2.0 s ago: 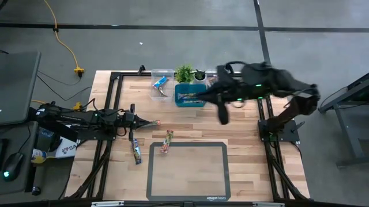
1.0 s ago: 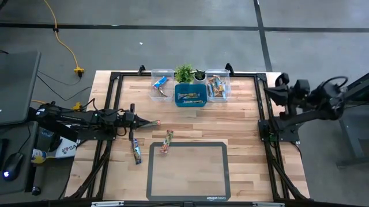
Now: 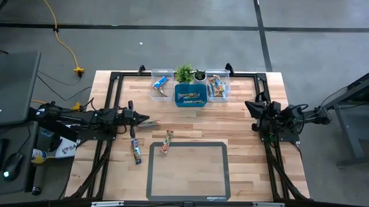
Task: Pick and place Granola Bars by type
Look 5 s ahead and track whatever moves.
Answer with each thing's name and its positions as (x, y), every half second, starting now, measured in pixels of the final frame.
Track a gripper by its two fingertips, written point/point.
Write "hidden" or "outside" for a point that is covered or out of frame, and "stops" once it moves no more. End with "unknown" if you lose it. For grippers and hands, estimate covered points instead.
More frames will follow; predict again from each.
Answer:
robot's left gripper: (150, 118)/(150, 118) (147, 110)/(147, 110) (141, 103)/(141, 103) (134, 94)/(134, 94) (129, 95)/(130, 98) (137, 105)/(139, 115) (148, 115)/(148, 124) (147, 115)/(147, 123) (149, 119)/(148, 127) stops
robot's right gripper: (245, 103)/(245, 103) (237, 109)/(237, 109) (232, 112)/(232, 112) stops

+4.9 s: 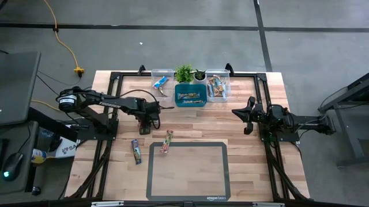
red and green granola bar: (149, 124) hidden (157, 107) (159, 97) (160, 87) (162, 90) stops
robot's left gripper: (149, 121)/(149, 125) (147, 124)/(147, 126) (159, 107)/(160, 108) (151, 77)/(152, 77) (157, 83)/(158, 83) (159, 85)/(165, 85) (159, 87)/(165, 89) (149, 96)/(155, 98) (144, 119)/(151, 122) (158, 134)/(165, 138) (165, 137)/(173, 139)

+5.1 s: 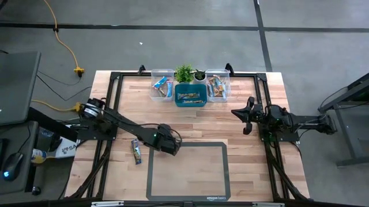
red and green granola bar: hidden hidden (167, 141) (168, 139) (169, 133) (170, 112) (162, 78) (153, 72) (158, 83) (160, 87) (160, 88)
robot's left gripper: (165, 137)/(173, 139) (166, 136)/(173, 139) (165, 137)/(172, 140) (166, 139)/(169, 140) (168, 133)/(170, 134) (174, 111)/(176, 113) (161, 72)/(164, 74) (154, 70)/(156, 70) (157, 80)/(160, 80) (158, 83)/(161, 83) (158, 83)/(164, 84)

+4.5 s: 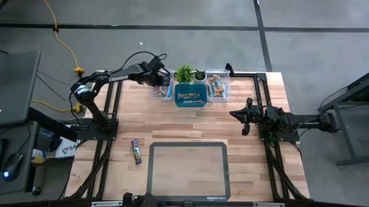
robot's left gripper: (158, 83)/(161, 83) (158, 83)/(164, 84) (149, 76)/(156, 77) (141, 94)/(147, 94) (140, 115)/(147, 115) (140, 138)/(147, 137) (137, 147)/(144, 147) (128, 144)/(136, 143) (132, 148)/(139, 147) (132, 148)/(139, 148) (135, 149)/(140, 148)

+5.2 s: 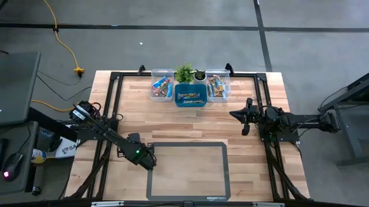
blue granola bar: hidden hidden (150, 141) (165, 126) (174, 109) (176, 89) (181, 83) hidden hidden hidden (189, 95)
robot's left gripper: (136, 149)/(139, 148) (140, 148)/(143, 148) (152, 137)/(155, 137) (162, 122)/(164, 123) (180, 100)/(182, 102) (179, 81)/(181, 83) (183, 78)/(184, 80) (187, 84)/(187, 87) (192, 88)/(192, 91) (193, 90)/(193, 93) (194, 90)/(193, 95)

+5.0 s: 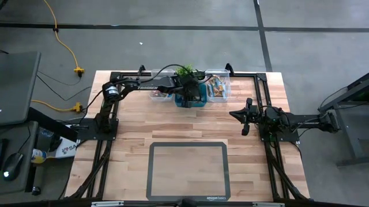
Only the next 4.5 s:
robot's left gripper: (194, 90)/(193, 95) (193, 92)/(193, 97) (165, 96)/(165, 99) (141, 109)/(141, 109) (137, 122)/(137, 122) (140, 124)/(140, 124) (143, 122)/(143, 122) (146, 116)/(146, 116) stops

